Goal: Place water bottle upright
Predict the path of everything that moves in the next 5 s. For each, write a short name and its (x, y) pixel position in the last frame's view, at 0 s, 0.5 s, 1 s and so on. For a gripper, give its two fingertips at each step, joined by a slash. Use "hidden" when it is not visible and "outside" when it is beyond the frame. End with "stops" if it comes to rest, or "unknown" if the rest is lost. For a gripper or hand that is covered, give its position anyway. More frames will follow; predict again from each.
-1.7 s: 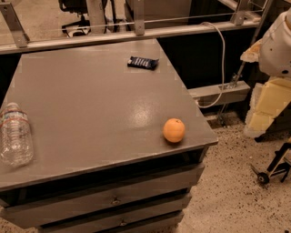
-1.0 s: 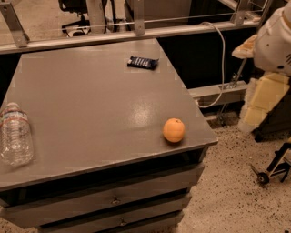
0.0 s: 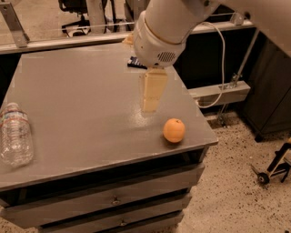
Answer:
clear plastic water bottle: (15, 136) (15, 136) (15, 136) (15, 136) (15, 136) (15, 136) (15, 136) (15, 136) (15, 136) (21, 137) (26, 131)
robot gripper with yellow fingers: (148, 114)/(123, 42) (124, 109)/(93, 44) (93, 106)/(49, 47) (67, 104)/(8, 53) (61, 110)/(0, 66) (58, 113)/(0, 83) (58, 115)/(0, 97) (60, 115)/(0, 108) (65, 114)/(0, 121) (48, 122)/(6, 125) (46, 119)/(12, 120)

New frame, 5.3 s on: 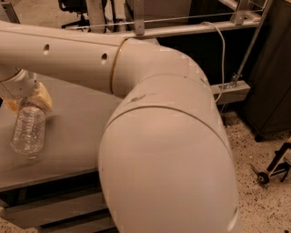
clear plastic water bottle: (30, 124) (25, 106) (21, 101) (24, 92) (30, 63) (51, 52) (55, 61) (88, 66) (100, 57) (107, 48) (117, 39)
robot gripper with yellow fingers: (49, 112)/(16, 114) (47, 98)/(13, 95) (43, 93)/(8, 90) (44, 82)/(10, 82) (45, 53)/(15, 59) (62, 41)/(33, 48) (63, 47)/(35, 55) (93, 50)/(67, 58) (101, 42)/(79, 49) (103, 33)/(85, 39) (109, 21)/(95, 28)

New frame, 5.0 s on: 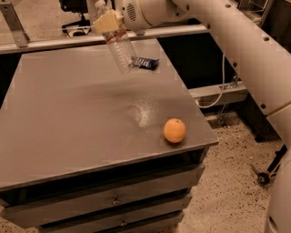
clear plastic water bottle: (117, 39) (129, 35) (122, 35) (128, 49) (133, 55) (137, 56) (140, 58) (141, 61) (138, 65) (137, 67) (137, 68)
robot gripper with yellow fingers: (109, 21)/(95, 28) (119, 15)/(107, 24) (112, 15)/(103, 24) (119, 30)/(113, 39) (126, 36)/(121, 46) (131, 37)/(126, 46) (135, 38)/(130, 47) (136, 42)/(130, 51) (132, 46)/(127, 56) (130, 47)/(124, 59) (131, 46)/(125, 67)

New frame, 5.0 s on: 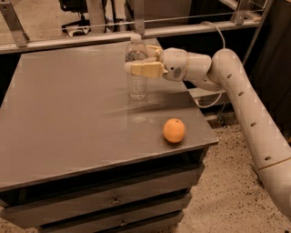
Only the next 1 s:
robot gripper with yellow fingers: (131, 46)/(125, 67) (152, 39)/(146, 73) (181, 22)/(172, 56)

